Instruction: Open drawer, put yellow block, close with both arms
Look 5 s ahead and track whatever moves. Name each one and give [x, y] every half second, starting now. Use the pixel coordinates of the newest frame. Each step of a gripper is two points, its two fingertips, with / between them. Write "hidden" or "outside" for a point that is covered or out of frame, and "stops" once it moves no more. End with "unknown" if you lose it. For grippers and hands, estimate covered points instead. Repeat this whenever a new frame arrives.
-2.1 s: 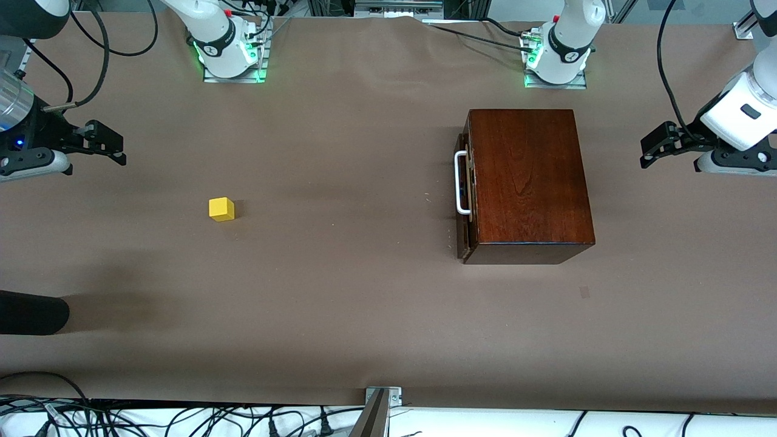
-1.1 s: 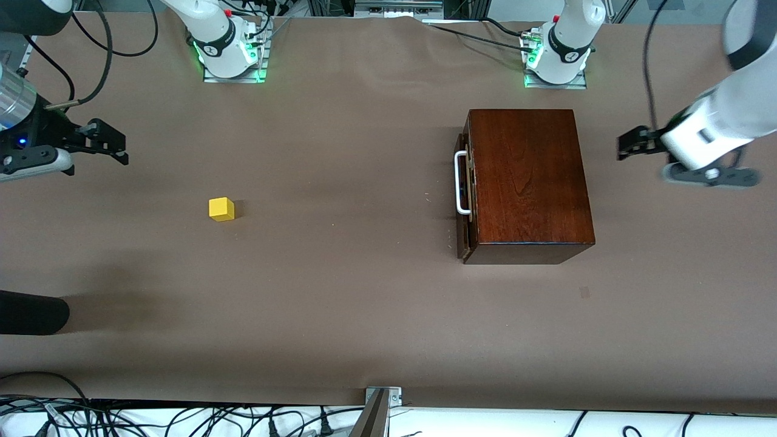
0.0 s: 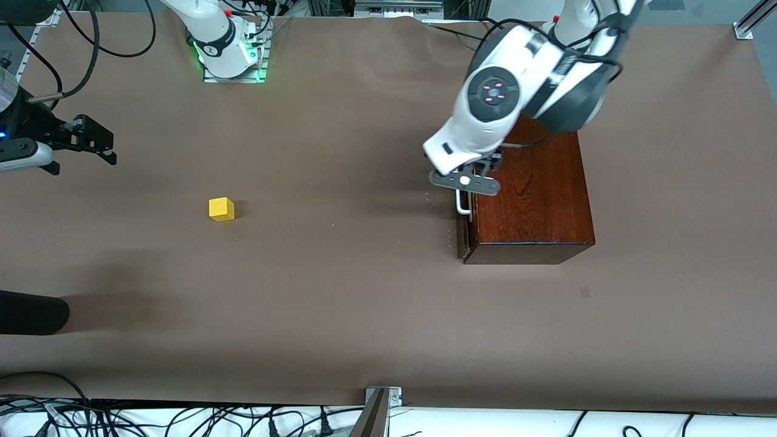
wooden drawer with white handle: [518, 185] [518, 185] [518, 185] [518, 185] [516, 185] [497, 185] [478, 185] stops
robot's left gripper: [442, 156]/[480, 164] [429, 161]/[465, 166] [431, 166]/[466, 169] [427, 169]/[460, 171] [423, 173]/[457, 174] [403, 172]/[436, 173] [385, 168]/[418, 168] [367, 160]/[401, 161] [390, 156]/[426, 155] [496, 161]/[540, 167] [613, 153]/[662, 164]
robot's right gripper: [61, 170]/[113, 161] [61, 169]/[113, 160] [60, 169]/[112, 160] [59, 169]/[111, 160] [59, 168]/[111, 159] [60, 168]/[111, 159] [67, 157]/[117, 149] [98, 178]/[143, 170] [143, 197]/[182, 192] [177, 217]/[212, 213] [197, 220]/[229, 216]

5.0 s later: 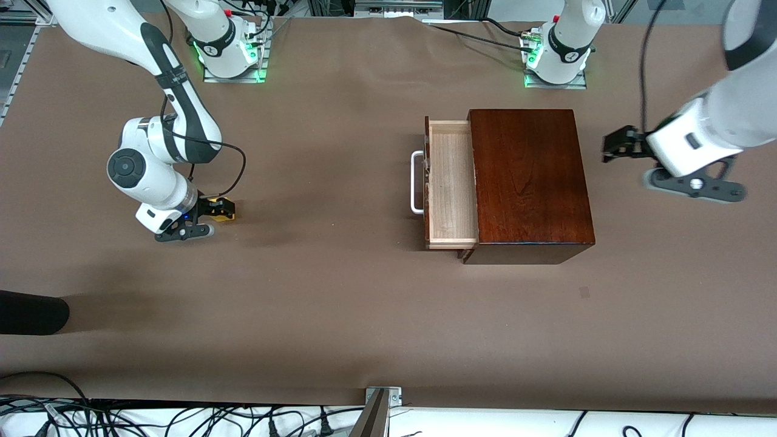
yellow block: [221, 209] [221, 209] [227, 209] [253, 208] [332, 183] [401, 152] [431, 149] [443, 145] [444, 147] [442, 154] [441, 162]
robot's left gripper: [607, 153]/[656, 163] [621, 160]/[671, 169] [639, 153]/[689, 159] [643, 156]/[691, 161] [642, 157]/[691, 163] [635, 158]/[684, 165] stops
robot's right gripper: [196, 221]/[228, 216] [204, 212]/[234, 208] [212, 212]/[230, 209] [238, 213]/[257, 204] [322, 191]/[337, 175] [399, 153]/[407, 134] [436, 151]/[437, 132] [446, 152]/[445, 133] [445, 155]/[443, 137] [446, 167]/[445, 149] [442, 172]/[441, 155]

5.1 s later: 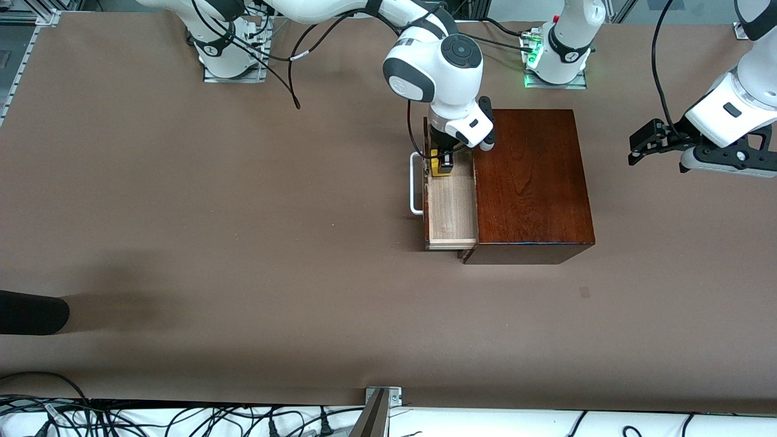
yellow block: [441, 164] [444, 166] [444, 166] [444, 166] [444, 166] [444, 166] [444, 166] [444, 166] [449, 167] [454, 168] [459, 169]
wooden drawer with white handle: [474, 185] [474, 185] [474, 185] [474, 185] [474, 185] [474, 185] [474, 185] [474, 185] [478, 185] [484, 185] [493, 186]
robot's left gripper: [635, 158]/[683, 165] [634, 157]/[683, 164] [634, 157]/[683, 164] [630, 157]/[679, 164] [617, 152]/[666, 161] [539, 148]/[581, 166] [463, 161]/[493, 188] [405, 149]/[413, 184] [390, 160]/[386, 191] [414, 157]/[412, 189] [430, 158]/[429, 190]
robot's right gripper: [442, 172]/[441, 155] [444, 178]/[443, 152] [419, 177]/[425, 143] [262, 205]/[299, 168] [89, 180]/[139, 158] [90, 151]/[141, 136] [89, 150]/[140, 137] [79, 151]/[132, 139] [73, 151]/[127, 140] [70, 156]/[123, 146] [70, 159]/[124, 149]

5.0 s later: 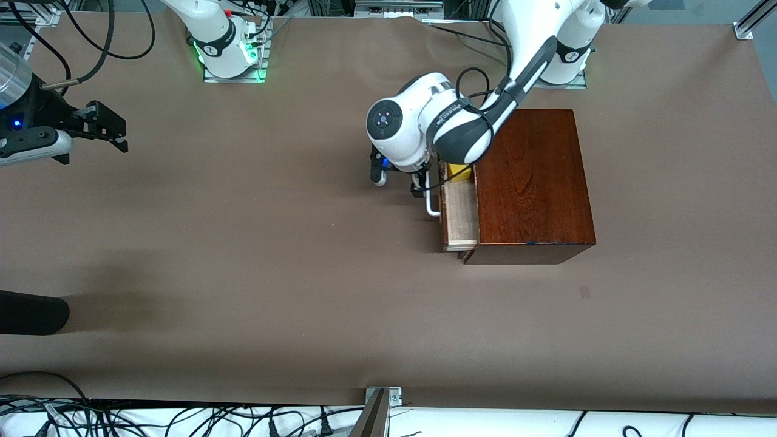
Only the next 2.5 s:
wooden drawer with white handle: [489, 186] [518, 185] stops
robot's left gripper: [428, 158]/[427, 190] [454, 164]/[458, 198] [437, 156]/[445, 191] [457, 172]/[487, 201] [567, 200]/[610, 220] [651, 163]/[701, 170]

